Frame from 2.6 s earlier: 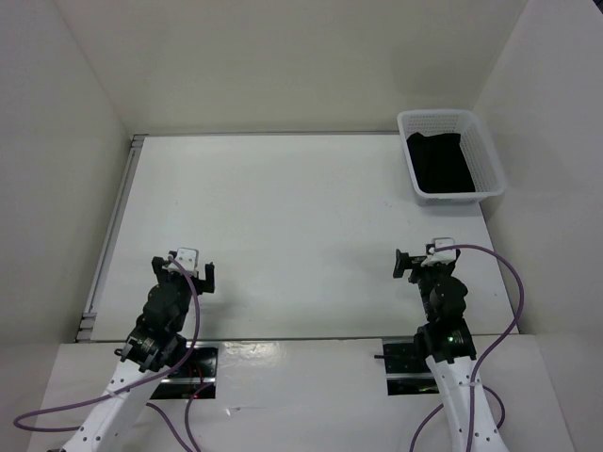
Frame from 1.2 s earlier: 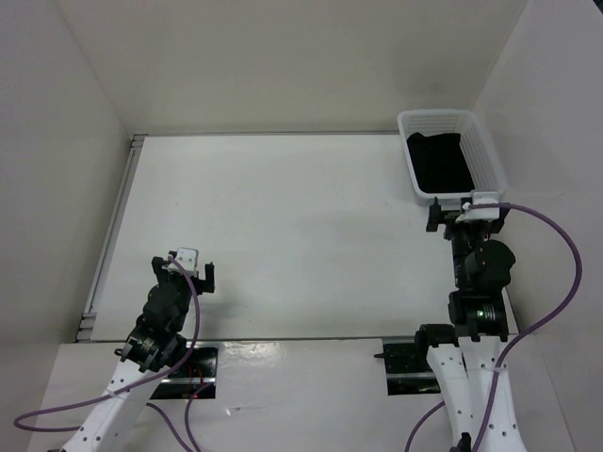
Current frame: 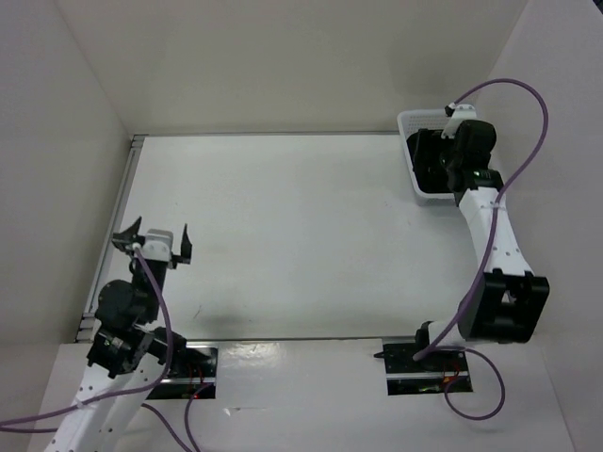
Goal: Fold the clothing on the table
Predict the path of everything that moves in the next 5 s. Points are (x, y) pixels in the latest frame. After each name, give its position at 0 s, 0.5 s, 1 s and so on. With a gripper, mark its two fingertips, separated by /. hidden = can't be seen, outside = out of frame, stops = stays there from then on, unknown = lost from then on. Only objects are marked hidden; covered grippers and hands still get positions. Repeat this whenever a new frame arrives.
black skirt: (440, 164) (440, 164) (440, 164) (441, 162) (439, 163) (416, 131) (302, 191) (274, 202) stops
robot's left gripper: (144, 215)/(186, 222) (137, 149)/(181, 154) (170, 176)/(205, 181) (183, 180)/(216, 182) (183, 182)/(216, 184) (171, 185)/(207, 189) (177, 195)/(211, 201) (199, 211)/(229, 220) (231, 222)/(257, 239) (246, 238)/(265, 262) (251, 241)/(265, 267)
robot's right gripper: (416, 156)/(449, 156) (412, 158)/(442, 159) (426, 170)/(455, 173) (429, 178)/(443, 179) (439, 167)/(439, 167) (429, 104)/(429, 104) (330, 155)/(359, 140) (339, 192)/(355, 184) (323, 213)/(335, 205) (322, 200)/(335, 192) (329, 193)/(342, 185)

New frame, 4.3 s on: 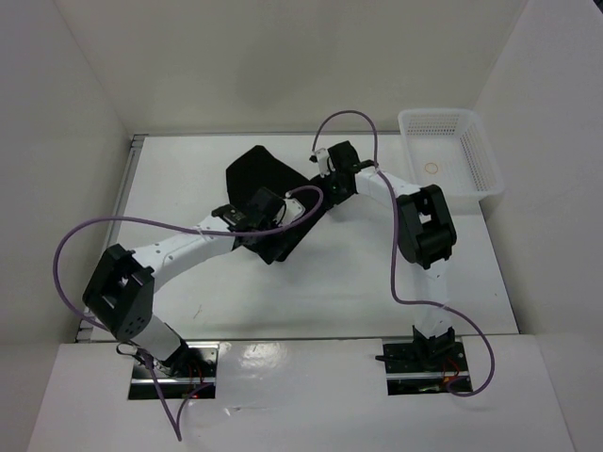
black skirt: (274, 202) (274, 202) (274, 202) (274, 202) (274, 202) (276, 201) (277, 200) (277, 202) (277, 202) (280, 193) (296, 201)
robot's left gripper: (250, 231)/(272, 254) (241, 246)/(256, 271) (262, 242)/(274, 267) (267, 254)/(271, 262) (269, 257)/(270, 261) (271, 253)/(272, 255) (267, 235)/(278, 257) (267, 242)/(277, 268) (276, 252)/(279, 259) (279, 217)/(280, 218) (244, 206)/(245, 207)
robot's right gripper: (323, 206)/(335, 199) (325, 196)/(338, 188) (330, 194)/(344, 186) (329, 194)/(344, 187) (323, 197)/(335, 192) (328, 199)/(328, 199) (329, 193)/(329, 193) (330, 196)/(330, 196) (330, 196)/(330, 196) (333, 186)/(333, 186) (347, 152)/(347, 152)

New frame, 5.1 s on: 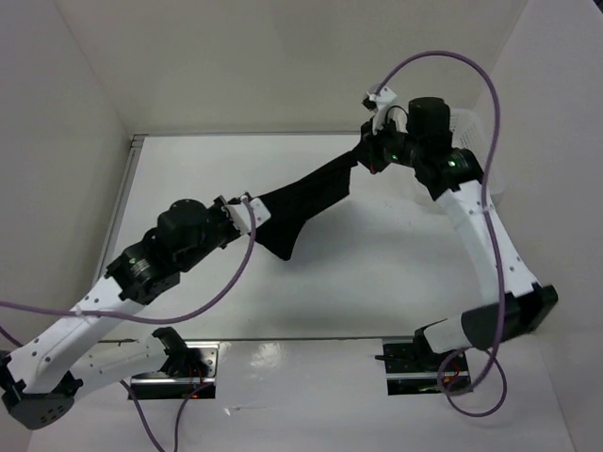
black skirt: (300, 202) (347, 216) (363, 221) (344, 207) (341, 204) (340, 202) (341, 202) (342, 202) (343, 200) (322, 196) (316, 204)
robot's left gripper: (240, 206)/(241, 207) (237, 213)/(238, 215) (251, 227)/(253, 230) (241, 214)/(260, 244) (273, 218)/(291, 244) (285, 213)/(308, 226) (289, 230)/(312, 236) (299, 230)/(315, 234) (307, 233)/(307, 233) (286, 189)/(286, 189) (282, 204)/(282, 204)
robot's right gripper: (351, 152)/(351, 152) (368, 151)/(368, 151) (332, 174)/(332, 174) (313, 162)/(313, 162) (321, 157)/(321, 157) (325, 160)/(325, 160) (328, 160)/(328, 160) (330, 160)/(330, 160) (335, 159)/(335, 159) (346, 154)/(346, 154) (358, 144)/(358, 144)

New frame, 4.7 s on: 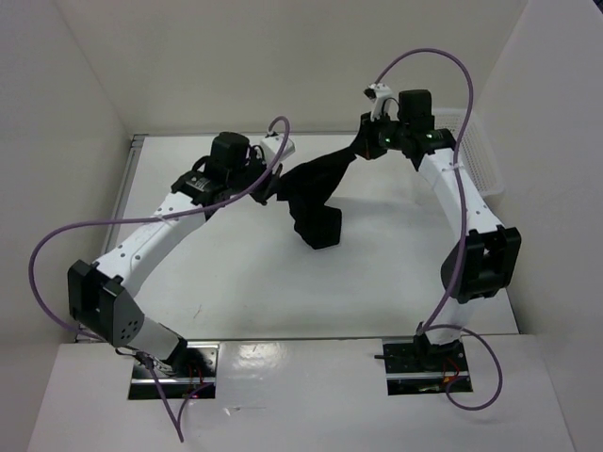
black skirt: (313, 195) (318, 208) (322, 221) (316, 230) (282, 218) (262, 225) stops
robot's left gripper: (282, 188)/(282, 188) (274, 202)/(274, 202) (265, 215)/(265, 215) (273, 219)/(273, 219) (222, 205)/(222, 205) (164, 208)/(189, 217) (204, 207)/(225, 223) (226, 198)/(248, 216) (235, 199)/(253, 214) (242, 200)/(260, 214) (252, 186)/(271, 198)
robot's right gripper: (349, 148)/(349, 148) (364, 144)/(364, 144) (367, 154)/(367, 154) (331, 149)/(331, 149) (284, 147)/(284, 147) (269, 157)/(289, 145) (291, 172)/(311, 163) (300, 199)/(318, 191) (312, 206)/(332, 196) stops

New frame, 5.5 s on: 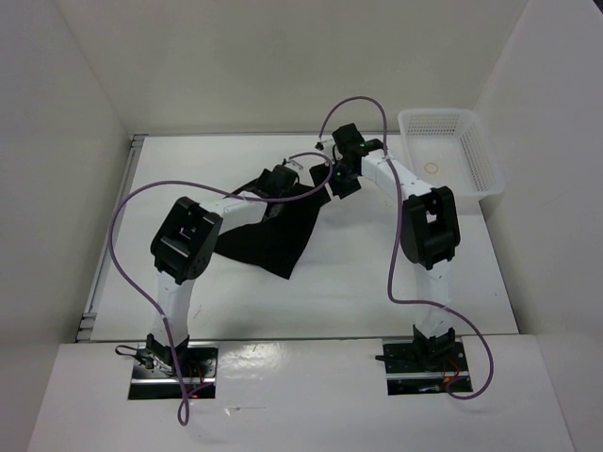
black skirt: (266, 224) (266, 224) (265, 224) (256, 220) (234, 209) (219, 200) (219, 200) (219, 200) (219, 200) (229, 205) (256, 218)
robot's left gripper: (254, 193)/(271, 203) (252, 195)/(265, 202) (255, 201)/(255, 201) (248, 193)/(248, 193) (183, 155)/(192, 160) (145, 161)/(174, 169) (178, 194)/(206, 201) (143, 202)/(175, 202) (146, 209)/(178, 208) stops
robot's right gripper: (320, 204)/(340, 197) (319, 204)/(338, 197) (319, 204)/(337, 197) (319, 204)/(337, 198) (318, 205)/(336, 199) (313, 210)/(331, 202) (274, 198)/(292, 186) (246, 198)/(266, 182) (239, 223)/(257, 204) (252, 228)/(270, 208) (288, 250)/(306, 229)

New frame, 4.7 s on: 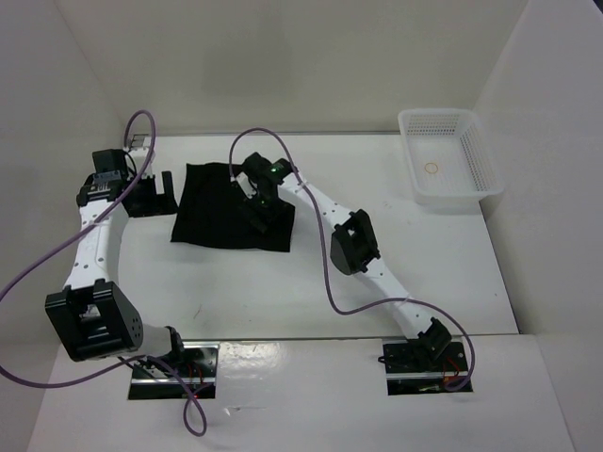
black skirt: (236, 208) (270, 225) (276, 229) (281, 232) (285, 235) (281, 233) (278, 230) stops
robot's left gripper: (144, 211)/(177, 208) (154, 210)/(187, 209) (193, 213)/(223, 221) (224, 209)/(251, 220) (241, 218)/(266, 229) (241, 225)/(265, 235) (246, 250)/(268, 264) (269, 272)/(285, 289) (265, 221)/(283, 245) (204, 215)/(232, 222) (188, 216)/(216, 218)
robot's right gripper: (263, 233)/(281, 214) (300, 259)/(317, 237) (311, 268)/(329, 246) (315, 270)/(332, 248) (320, 267)/(339, 246) (329, 255)/(350, 236) (321, 212)/(343, 196) (298, 185)/(320, 170) (298, 161)/(322, 147) (319, 230)/(344, 217) (294, 229)/(318, 213)

